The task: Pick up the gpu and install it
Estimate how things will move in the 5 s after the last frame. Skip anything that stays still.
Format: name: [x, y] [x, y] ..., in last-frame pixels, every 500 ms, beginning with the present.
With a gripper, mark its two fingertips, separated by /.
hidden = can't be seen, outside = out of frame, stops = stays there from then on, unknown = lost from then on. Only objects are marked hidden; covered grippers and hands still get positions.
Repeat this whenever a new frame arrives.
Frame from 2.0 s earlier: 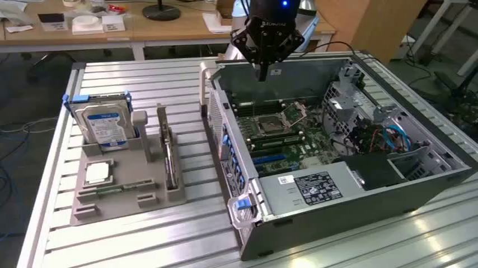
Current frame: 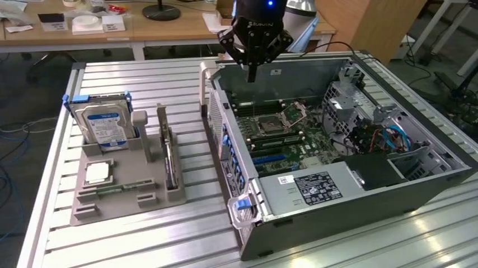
gripper: [249, 79]/[249, 79] [245, 80]/[245, 80] [240, 80]/[240, 80] [234, 81]/[234, 81] [228, 82]/[228, 82] [222, 82]/[222, 82] [217, 83]/[217, 83] [213, 83]/[213, 83] [209, 84]/[209, 84] [205, 84]/[205, 84] [201, 84]/[201, 84]

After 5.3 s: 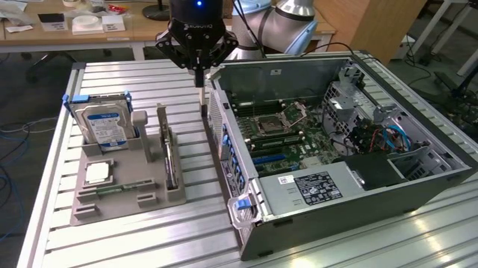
gripper: [198, 85]/[198, 85] [194, 85]/[194, 85] [189, 86]/[189, 86] [184, 86]/[184, 86] [179, 87]/[179, 87] [174, 87]/[174, 87] [169, 88]/[169, 88] [165, 88]/[165, 88] [161, 89]/[161, 89] [156, 89]/[156, 89] [154, 90]/[153, 90]

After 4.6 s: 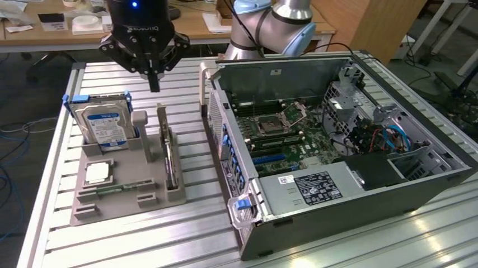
gripper: [155, 89]/[155, 89] [154, 90]/[153, 90] [154, 90]/[153, 90] [154, 90]/[153, 90] [158, 89]/[149, 90] [163, 89]/[143, 90] [168, 87]/[138, 89] [170, 87]/[136, 90] [170, 89]/[137, 92] stops

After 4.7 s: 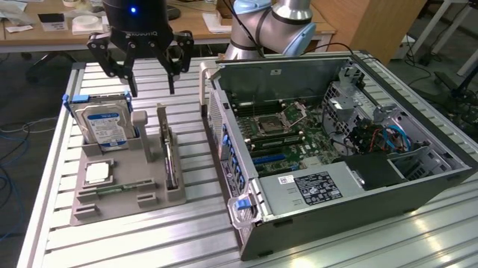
gripper: [170, 92]/[137, 94] [171, 93]/[137, 95] [171, 94]/[138, 97] [171, 96]/[138, 98] [171, 97]/[138, 100] [171, 98]/[139, 101] [171, 99]/[139, 102] [171, 100]/[139, 103] stops

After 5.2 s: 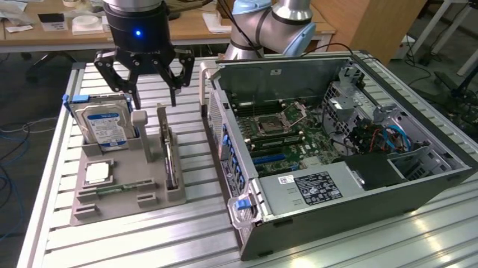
gripper: [172, 104]/[140, 106] [172, 105]/[140, 108] [172, 107]/[141, 109] [173, 108]/[141, 111] [173, 110]/[142, 113] [173, 112]/[142, 115] [173, 114]/[143, 117] [174, 116]/[143, 118] [174, 117]/[144, 120] [174, 119]/[144, 122] [174, 121]/[144, 124]

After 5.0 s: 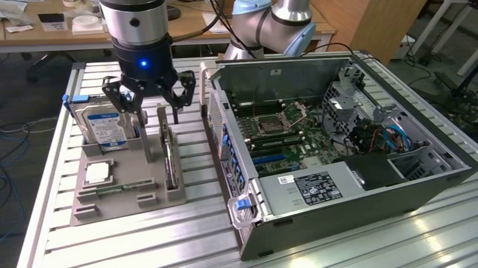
gripper: [174, 121]/[144, 124] [175, 123]/[144, 127] [175, 125]/[144, 129] [175, 127]/[145, 131] [175, 129]/[145, 133] [176, 130]/[145, 135] [176, 132]/[145, 136] [176, 133]/[146, 138] stops

